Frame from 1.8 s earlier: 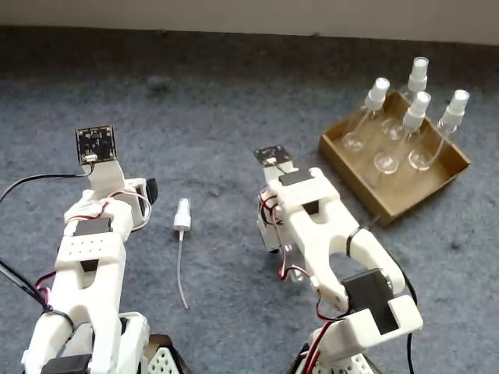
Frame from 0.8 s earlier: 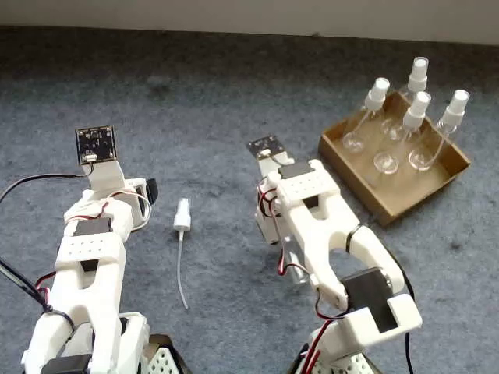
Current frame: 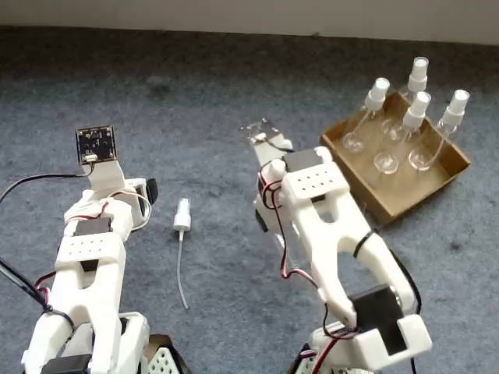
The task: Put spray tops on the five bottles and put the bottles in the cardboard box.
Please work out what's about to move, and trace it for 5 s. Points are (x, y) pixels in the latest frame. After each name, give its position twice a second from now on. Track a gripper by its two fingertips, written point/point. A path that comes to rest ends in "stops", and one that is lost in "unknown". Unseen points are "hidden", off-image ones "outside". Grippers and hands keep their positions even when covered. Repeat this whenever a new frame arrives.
clear plastic bottle: (287, 236) (285, 188) (281, 187) (278, 190) (278, 195) (278, 195) (278, 195) (278, 195) (278, 195) (275, 192) (271, 187)
white spray top with tube: (182, 236) (182, 236) (182, 236) (182, 236) (181, 236) (180, 236) (182, 236) (180, 236) (177, 233) (185, 211) (200, 176)
left gripper: (131, 201)/(143, 199) (131, 201)/(143, 199) (139, 203)/(152, 202) (152, 208)/(167, 209) (165, 213)/(183, 216) (165, 213)/(184, 216) (172, 217)/(192, 220) (173, 218)/(191, 221) (171, 215)/(187, 218) (180, 193)/(196, 195) (195, 158)/(213, 161)
right gripper: (270, 232)/(299, 221) (262, 196)/(297, 181) (259, 193)/(293, 181) (258, 193)/(292, 182) (257, 195)/(292, 183) (257, 195)/(292, 183) (257, 195)/(292, 183) (257, 195)/(292, 183) (257, 195)/(292, 183) (255, 190)/(290, 179) (251, 182)/(288, 173)

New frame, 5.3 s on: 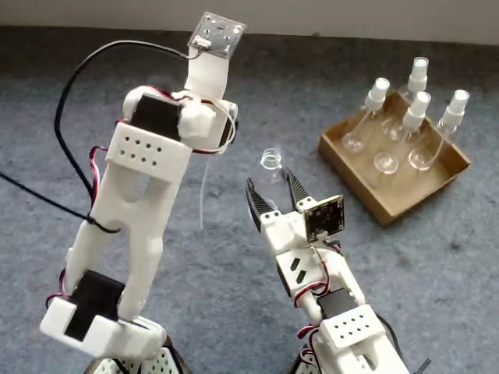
white spray top with tube: (209, 156) (227, 129) (244, 103) (251, 95) (254, 115) (259, 146) (261, 154) (267, 156) stops
left gripper: (204, 137)/(223, 140) (218, 112)/(241, 119) (232, 88)/(259, 99) (236, 83)/(265, 94) (239, 105)/(267, 115) (246, 138)/(271, 148) (248, 145)/(273, 156) (254, 147)/(278, 158) (253, 149)/(277, 160) (251, 151)/(277, 163) (253, 152)/(282, 168)

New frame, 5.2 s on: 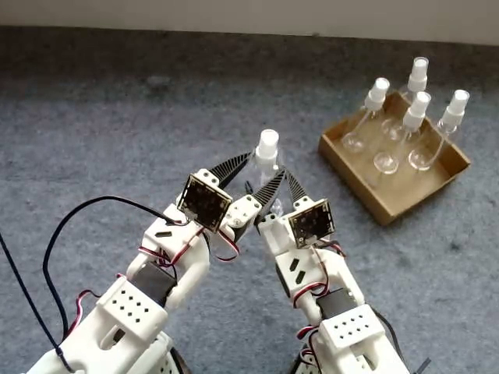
clear plastic bottle: (269, 186) (269, 186) (269, 186) (269, 188) (268, 189) (268, 189) (303, 173) (365, 160) (409, 164) (419, 172) (422, 177)
white spray top with tube: (267, 156) (265, 155) (265, 155) (265, 157) (264, 158) (264, 158) (306, 143) (377, 130) (425, 136) (436, 144) (439, 149)
left gripper: (254, 152)/(285, 170) (245, 151)/(278, 168) (218, 154)/(254, 172) (175, 156)/(199, 165) (139, 163)/(153, 164) (132, 187)/(142, 187) (132, 203)/(141, 203) (135, 209)/(144, 210) stops
right gripper: (247, 181)/(283, 167) (247, 181)/(282, 167) (247, 181)/(282, 167) (247, 183)/(282, 169) (247, 185)/(282, 171) (247, 185)/(282, 171) (282, 164)/(322, 156) (345, 143)/(389, 146) (389, 145)/(434, 154) (402, 153)/(445, 165) (405, 162)/(446, 174)

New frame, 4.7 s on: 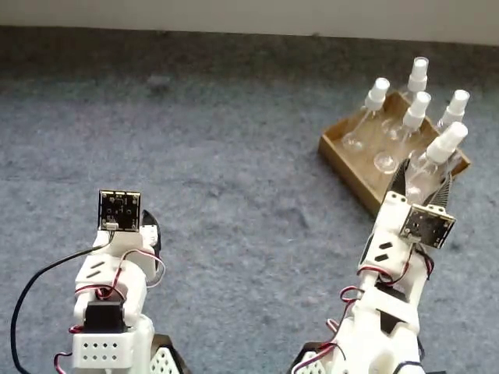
clear plastic bottle: (423, 177) (421, 177) (426, 170) (427, 170) (422, 169) (404, 164) (414, 167) (416, 174) (408, 176) (402, 173) (400, 172)
white spray top with tube: (442, 148) (437, 149) (446, 142) (446, 142) (443, 141) (423, 135) (434, 138) (437, 146) (430, 151) (420, 146) (415, 146)
right gripper: (408, 159)/(450, 172) (403, 164)/(444, 175) (412, 153)/(452, 166) (412, 153)/(452, 166) (407, 150)/(447, 164) (387, 145)/(426, 156) (398, 148)/(438, 160) (401, 153)/(441, 168) (394, 155)/(433, 169) (387, 156)/(426, 166) (385, 154)/(423, 164)

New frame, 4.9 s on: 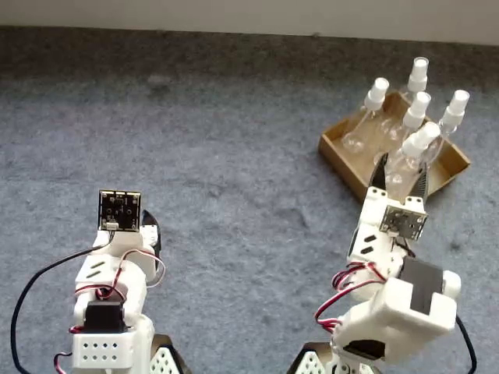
white spray top with tube: (417, 145) (406, 150) (408, 148) (410, 147) (417, 149) (423, 151) stops
left gripper: (135, 209)/(144, 210) (135, 209)/(144, 210) (135, 209)/(144, 210) (135, 209)/(144, 210) (135, 209)/(144, 210) (135, 209)/(144, 210) (135, 209)/(144, 210) (135, 209)/(144, 210) (135, 209)/(144, 210) (142, 217)/(151, 218) (150, 258)/(158, 260)
right gripper: (387, 153)/(425, 163) (380, 161)/(417, 168) (381, 158)/(417, 166) (382, 157)/(417, 164) (386, 159)/(425, 168) (387, 157)/(433, 170) (392, 153)/(442, 166) (402, 143)/(455, 158) (413, 151)/(468, 166) (370, 170)/(388, 173) (331, 203)/(339, 204)

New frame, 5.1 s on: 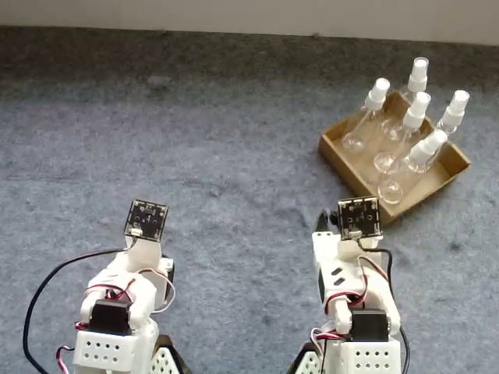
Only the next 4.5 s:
right gripper: (324, 210)/(332, 212) (329, 238)/(337, 240) (333, 267)/(341, 268) (334, 273)/(343, 273) stops

